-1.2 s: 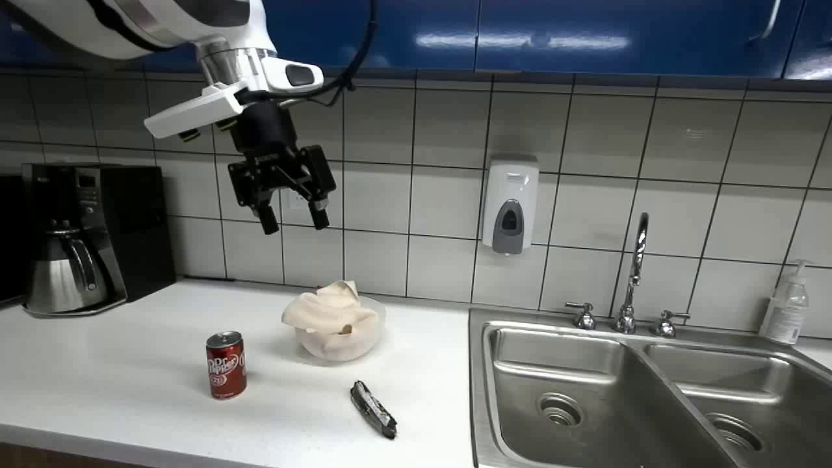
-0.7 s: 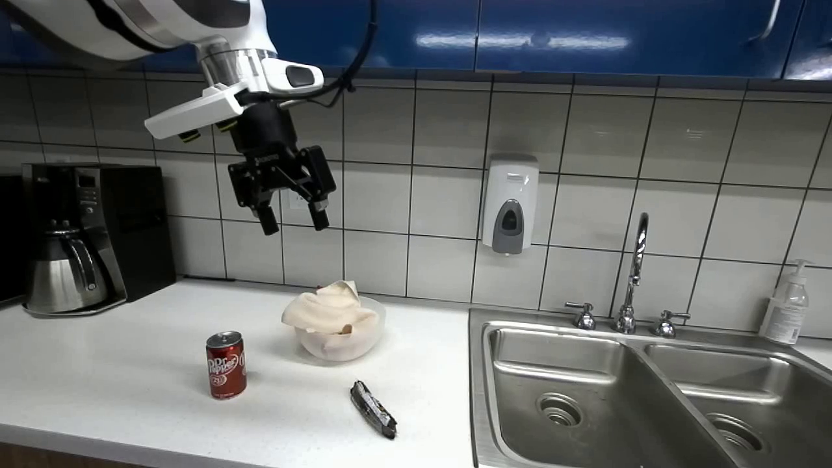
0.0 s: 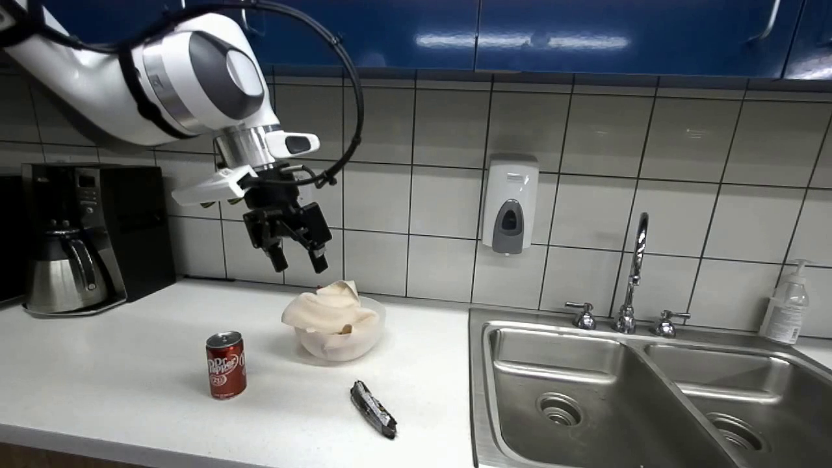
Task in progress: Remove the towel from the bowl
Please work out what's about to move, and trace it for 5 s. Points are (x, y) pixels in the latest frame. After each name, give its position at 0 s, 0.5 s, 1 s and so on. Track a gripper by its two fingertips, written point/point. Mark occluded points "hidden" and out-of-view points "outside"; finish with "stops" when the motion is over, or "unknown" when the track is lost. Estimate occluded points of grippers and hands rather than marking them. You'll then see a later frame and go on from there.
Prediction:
beige towel: (333, 320) (333, 320) (333, 321) (333, 322) (333, 323) (333, 324) (335, 326) (336, 327) (337, 327) (340, 315) (346, 299)
gripper: (322, 269)/(283, 270) (331, 290)/(298, 287) (346, 301)/(316, 293) (351, 306)/(328, 293) (347, 318)/(330, 302) (340, 333)/(326, 316) (345, 350)/(335, 333) (345, 346)/(341, 339) (345, 342)/(344, 340) (348, 317)/(347, 315) (354, 292)/(352, 291)

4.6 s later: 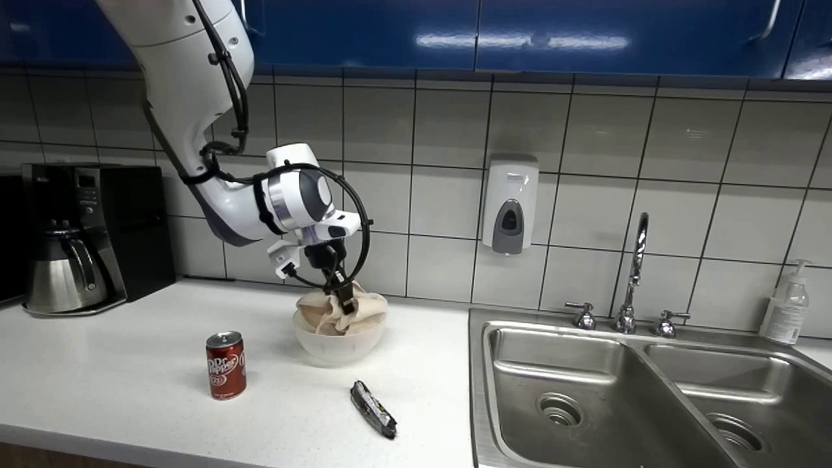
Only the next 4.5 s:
beige towel: (341, 312) (348, 296) (344, 275) (339, 266) (329, 286) (307, 324) (300, 363) (301, 387) (304, 394) (308, 402)
gripper: (349, 313)/(348, 311) (354, 286)/(352, 285) (340, 259)/(338, 258) (347, 237)/(345, 236) (336, 256)/(333, 255) (315, 296)/(312, 295) (305, 339)/(303, 337) (306, 375)/(303, 374) (317, 395)/(315, 394) (320, 397)/(311, 391)

